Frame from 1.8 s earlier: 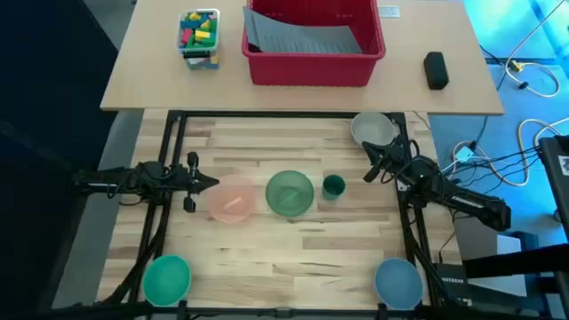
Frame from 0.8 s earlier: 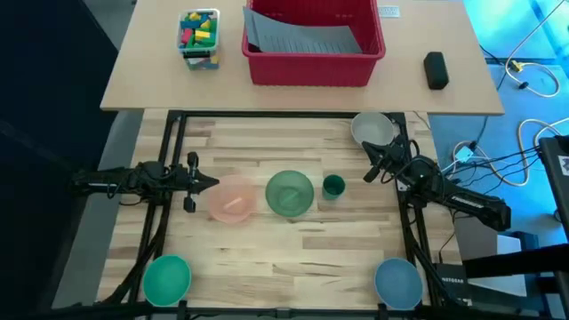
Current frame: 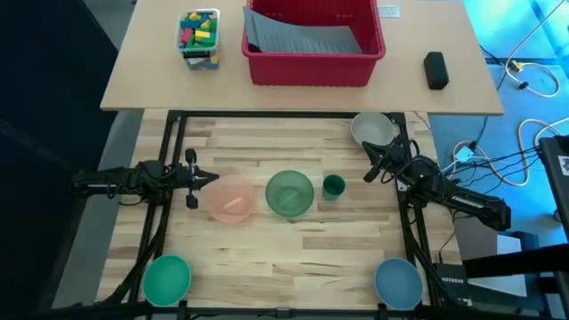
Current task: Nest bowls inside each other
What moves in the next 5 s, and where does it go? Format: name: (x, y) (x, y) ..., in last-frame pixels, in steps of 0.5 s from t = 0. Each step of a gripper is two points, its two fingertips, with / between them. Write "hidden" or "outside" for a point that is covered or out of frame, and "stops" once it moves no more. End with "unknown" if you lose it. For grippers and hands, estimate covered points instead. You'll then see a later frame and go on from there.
robot's left gripper: (219, 178)/(219, 178) (219, 177)/(219, 177) (219, 176)/(219, 176) (218, 171)/(218, 171) (217, 170)/(217, 170) (212, 170)/(212, 170) (210, 224)/(210, 224) (180, 261)/(183, 264) (196, 277)/(206, 279) (190, 271)/(207, 274) (181, 275)/(198, 277)
robot's right gripper: (362, 143)/(362, 143) (361, 145)/(361, 145) (356, 156)/(356, 156) (356, 170)/(356, 170) (355, 170)/(355, 170) (355, 169)/(355, 169) (355, 170)/(355, 170) (355, 170)/(355, 170) (356, 179)/(356, 179) (364, 201)/(364, 201) (367, 204)/(367, 204)

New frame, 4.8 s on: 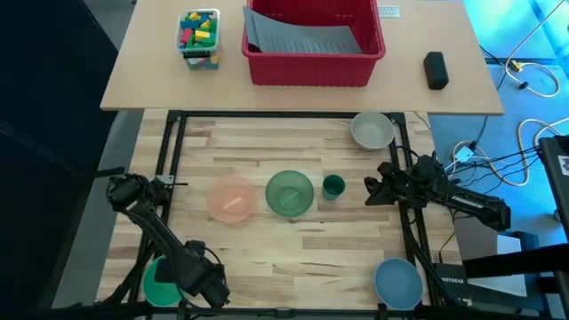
opaque teal bowl: (166, 281) (166, 281) (165, 282) (177, 273) (212, 243) (241, 215) (260, 189) (277, 170) (282, 181) (286, 189) (286, 190)
robot's left gripper: (179, 273)/(196, 275) (183, 277)/(199, 278) (189, 281)/(195, 281) (199, 285)/(201, 285) (254, 270)/(254, 270) (263, 219)/(263, 219) (265, 187)/(265, 187) (268, 189)/(268, 189) (274, 197)/(274, 197) (270, 200)/(270, 200) (273, 202)/(272, 204)
robot's right gripper: (366, 204)/(366, 204) (368, 205)/(368, 205) (370, 205)/(370, 205) (372, 204)/(372, 204) (372, 203)/(372, 203) (371, 201)/(371, 201) (367, 192)/(367, 192) (361, 172)/(361, 172) stops

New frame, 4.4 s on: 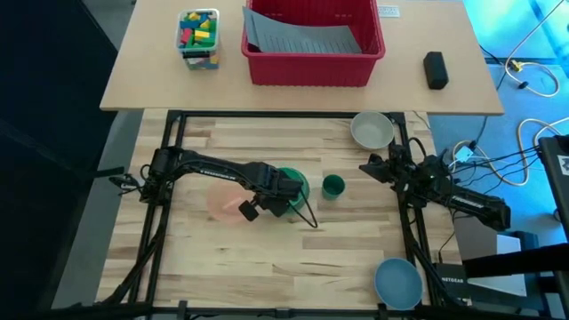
robot's left gripper: (270, 200)/(270, 200) (271, 202)/(271, 203) (278, 197)/(276, 205) (272, 188)/(276, 201) (239, 199)/(247, 209) (214, 192)/(219, 198) (205, 184)/(209, 189) (203, 180)/(205, 185) (203, 178)/(207, 183) (203, 173)/(207, 177) (204, 174)/(209, 176)
robot's right gripper: (361, 167)/(361, 167) (360, 168)/(360, 168) (362, 177)/(362, 177) (371, 187)/(369, 186) (368, 194)/(364, 190) (343, 205)/(343, 197) (303, 187)/(305, 177) (289, 168)/(294, 158) (292, 169)/(297, 155) (293, 175)/(297, 162) (296, 180)/(298, 170)

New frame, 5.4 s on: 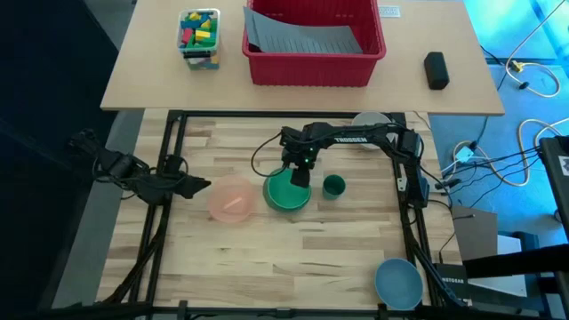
opaque teal bowl: (289, 188) (295, 192) (296, 192) (295, 189) (287, 201) (284, 205) (284, 204) (280, 190) (263, 182) (255, 177) (252, 175)
translucent green bowl: (286, 190) (293, 195) (294, 197) (293, 194) (285, 206) (281, 211) (281, 210) (278, 196) (261, 187) (252, 181) (250, 179)
translucent pink bowl: (232, 198) (232, 198) (232, 198) (232, 198) (232, 198) (233, 198) (245, 192) (250, 190) stops
robot's left gripper: (205, 180)/(210, 183) (200, 198)/(204, 206) (187, 202)/(192, 212) (196, 207)/(202, 218) (208, 214)/(214, 225) (215, 207)/(221, 218) (233, 190)/(238, 201) (228, 184)/(234, 197) (200, 183)/(205, 197) (192, 189)/(196, 204) (190, 194)/(192, 209)
robot's right gripper: (297, 179)/(298, 176) (298, 181)/(298, 181) (295, 183)/(295, 183) (291, 179)/(291, 179) (282, 186)/(282, 186) (280, 192)/(280, 192) (278, 186)/(278, 186) (275, 176)/(275, 176) (266, 168)/(266, 168) (259, 167)/(259, 167) (257, 165)/(257, 165)

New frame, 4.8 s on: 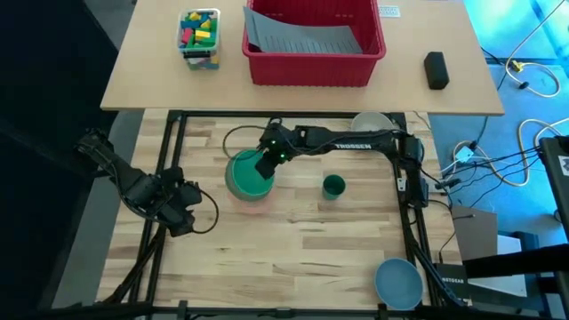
opaque teal bowl: (252, 173) (253, 177) (255, 180) (257, 183) (258, 182) (261, 186) (259, 191) stops
translucent green bowl: (249, 178) (251, 181) (253, 184) (255, 187) (257, 186) (258, 189) (257, 193) stops
robot's left gripper: (191, 193)/(193, 208) (189, 197)/(191, 212) (190, 196)/(191, 212) (190, 196)/(192, 212) (190, 197)/(192, 212) (190, 197)/(192, 212) (191, 196)/(192, 212) (198, 199)/(200, 215) (212, 204)/(216, 218) (226, 197)/(232, 210) (233, 196)/(240, 206)
robot's right gripper: (258, 163)/(258, 163) (262, 164)/(262, 164) (266, 167)/(266, 167) (266, 170)/(268, 166) (266, 166)/(269, 162) (270, 172)/(271, 170) (265, 178)/(268, 173) (262, 171)/(269, 162) (282, 160)/(289, 148) (316, 159)/(325, 147) (345, 197)/(352, 187)

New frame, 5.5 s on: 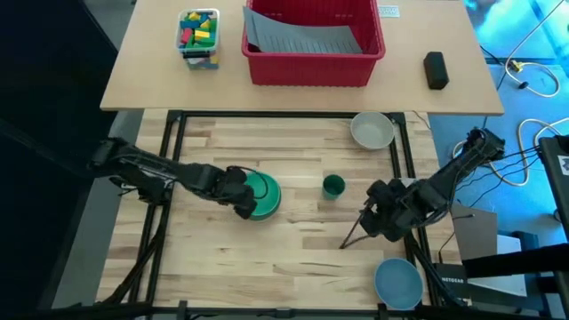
opaque teal bowl: (258, 194) (258, 194) (258, 194) (258, 194) (258, 194) (255, 197) (254, 203) (253, 209) (252, 212) stops
translucent green bowl: (256, 196) (256, 196) (256, 196) (256, 196) (256, 196) (258, 198) (257, 205) (256, 211) (255, 214) stops
translucent pink bowl: (256, 197) (256, 197) (256, 197) (256, 197) (256, 197) (258, 199) (257, 206) (257, 212) (256, 215) stops
robot's left gripper: (234, 191)/(245, 199) (237, 186)/(247, 193) (228, 181)/(239, 188) (230, 179)/(241, 187) (235, 187)/(244, 194) (236, 194)/(244, 200) (240, 200)/(242, 202) (240, 202)/(241, 204) stops
robot's right gripper: (361, 212)/(369, 202) (370, 216)/(378, 206) (372, 214)/(381, 203) (372, 215)/(381, 205) (373, 215)/(381, 205) (373, 215)/(381, 204) (376, 188)/(386, 181) (378, 163)/(388, 157) (365, 152)/(373, 145) (360, 148)/(367, 141) (358, 148)/(366, 141)

